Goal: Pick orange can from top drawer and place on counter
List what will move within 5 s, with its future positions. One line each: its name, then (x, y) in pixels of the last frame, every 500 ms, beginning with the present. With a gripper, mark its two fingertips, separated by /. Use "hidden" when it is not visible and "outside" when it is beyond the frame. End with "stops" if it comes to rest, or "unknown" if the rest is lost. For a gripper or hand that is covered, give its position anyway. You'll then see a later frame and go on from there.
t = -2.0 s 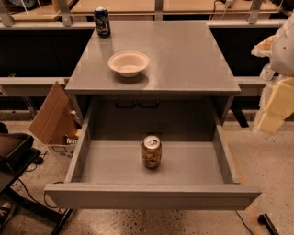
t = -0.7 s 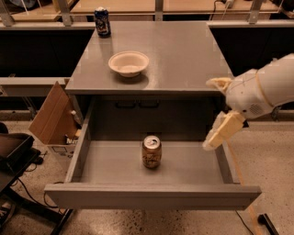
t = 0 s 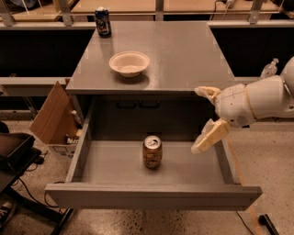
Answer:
orange can: (152, 152) (152, 152) (152, 152) (152, 152) (152, 152) (149, 152) (142, 154) (148, 133) (158, 95) (167, 67) (173, 57)
robot gripper: (194, 151)/(196, 90) (185, 155)/(188, 97) (176, 159)/(180, 105) (167, 163)/(171, 113) (156, 166)/(160, 124) (145, 167)/(147, 133) (130, 164)/(132, 140) (136, 138)/(137, 119) (142, 97)/(146, 80) (152, 64)/(155, 52) (158, 52)/(162, 42)

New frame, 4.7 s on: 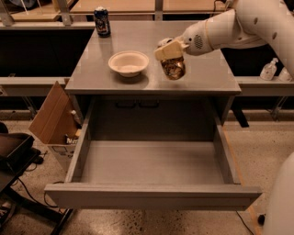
orange can: (171, 59) (174, 56) (176, 52) (173, 36) (182, 28) (193, 43) (196, 48) (194, 48) (192, 48) (192, 51) (191, 54)
robot gripper: (156, 55)/(159, 44) (158, 50)/(163, 41) (161, 45)/(166, 38) (160, 27)/(167, 22) (171, 16)/(181, 13) (182, 32)/(192, 28) (184, 37)/(195, 33) (182, 38)/(194, 34) (180, 38)/(191, 34) (174, 39)/(192, 35) (168, 40)/(193, 36)

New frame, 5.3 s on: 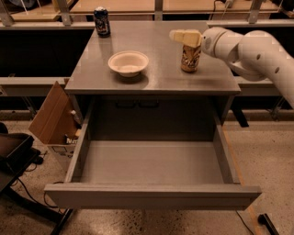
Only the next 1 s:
robot gripper: (170, 35)/(193, 32) (206, 26)/(225, 22) (241, 18)/(257, 13)

